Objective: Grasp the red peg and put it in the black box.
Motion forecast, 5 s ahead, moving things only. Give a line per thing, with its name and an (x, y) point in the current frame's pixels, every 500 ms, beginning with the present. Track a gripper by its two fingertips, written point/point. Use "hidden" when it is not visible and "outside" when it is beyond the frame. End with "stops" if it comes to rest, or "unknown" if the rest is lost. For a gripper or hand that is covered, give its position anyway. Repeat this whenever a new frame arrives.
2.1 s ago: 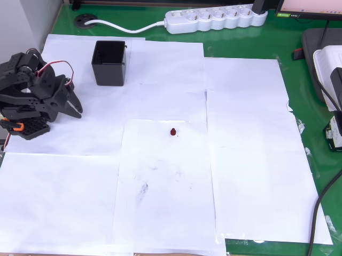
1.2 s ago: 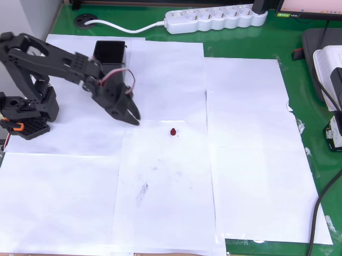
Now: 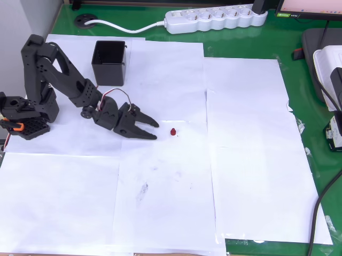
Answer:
small red peg: (173, 132) (173, 132) (173, 132) (173, 132) (173, 132) (173, 134) (173, 134) (173, 133) (173, 132) (173, 131) (181, 118)
black robot gripper: (157, 138)/(159, 126) (162, 140)/(164, 123) (168, 142)/(170, 123) (176, 141)/(177, 128) (181, 141)/(182, 131) (180, 146)/(181, 132) (177, 145)/(178, 131) (176, 142)/(177, 131) (175, 137)/(176, 131) (176, 137)/(176, 131) (183, 124)/(183, 117)

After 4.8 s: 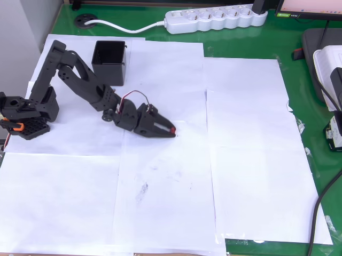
small red peg: (173, 131) (192, 100) (194, 75) (159, 64) (125, 52) (111, 54) (110, 58) hidden hidden hidden hidden
black robot gripper: (175, 136)/(175, 130) (196, 105)/(195, 98) (197, 81)/(196, 74) (162, 70)/(160, 63) (127, 59)/(125, 52) (112, 60)/(111, 52) (110, 63)/(110, 55) (110, 63)/(109, 53) (111, 48)/(109, 40) (115, 34)/(112, 27) (117, 63)/(116, 58)

